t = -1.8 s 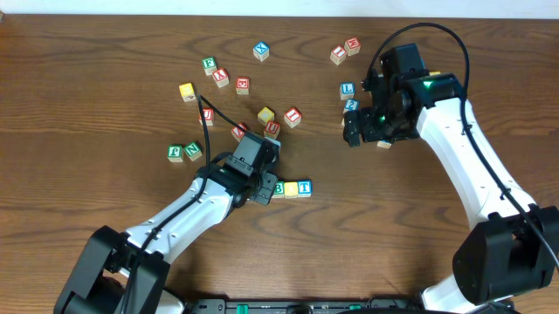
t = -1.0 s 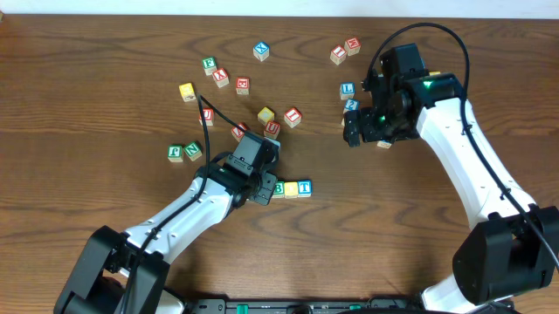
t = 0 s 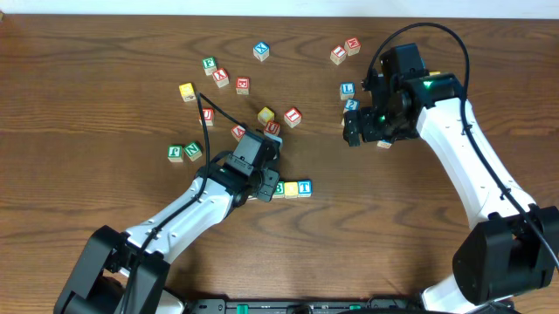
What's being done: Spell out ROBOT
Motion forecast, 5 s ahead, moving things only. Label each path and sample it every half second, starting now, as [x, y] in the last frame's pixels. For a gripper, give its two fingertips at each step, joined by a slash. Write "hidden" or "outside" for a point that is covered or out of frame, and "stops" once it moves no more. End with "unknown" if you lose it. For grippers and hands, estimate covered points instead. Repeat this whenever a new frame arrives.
robot's left gripper: [266, 175]/[267, 176] [267, 174]/[268, 175] [267, 176]/[268, 176] [266, 177]/[267, 177] [267, 178]/[268, 178] [257, 165]/[258, 166] [230, 181]/[232, 181] [241, 188]/[242, 189] [240, 188]/[242, 188] [200, 155]/[210, 154] [171, 151]/[219, 151]
robot's right gripper: [346, 136]/[387, 132] [346, 136]/[387, 132] [346, 136]/[387, 132] [346, 136]/[387, 132] [346, 136]/[387, 132] [346, 136]/[387, 132] [346, 138]/[387, 133] [346, 138]/[387, 132] [346, 137]/[387, 132] [348, 129]/[390, 123] [391, 147]/[446, 137]

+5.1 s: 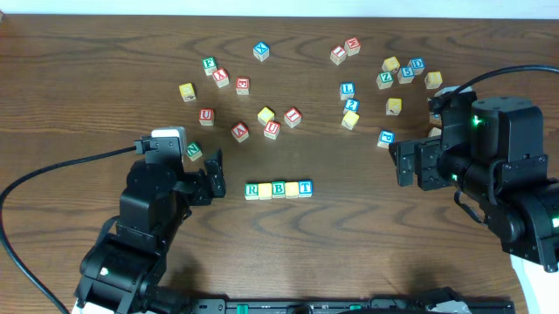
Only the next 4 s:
robot's left gripper: [171, 151]/[219, 151] [166, 167]/[214, 167] [147, 168]/[189, 168] [152, 179]/[195, 178] stops
robot's right gripper: [391, 147]/[445, 137] [391, 148]/[445, 137] [391, 148]/[446, 137] [391, 148]/[446, 137] [391, 133]/[446, 122] [371, 176]/[421, 153] [384, 187]/[431, 173] stops

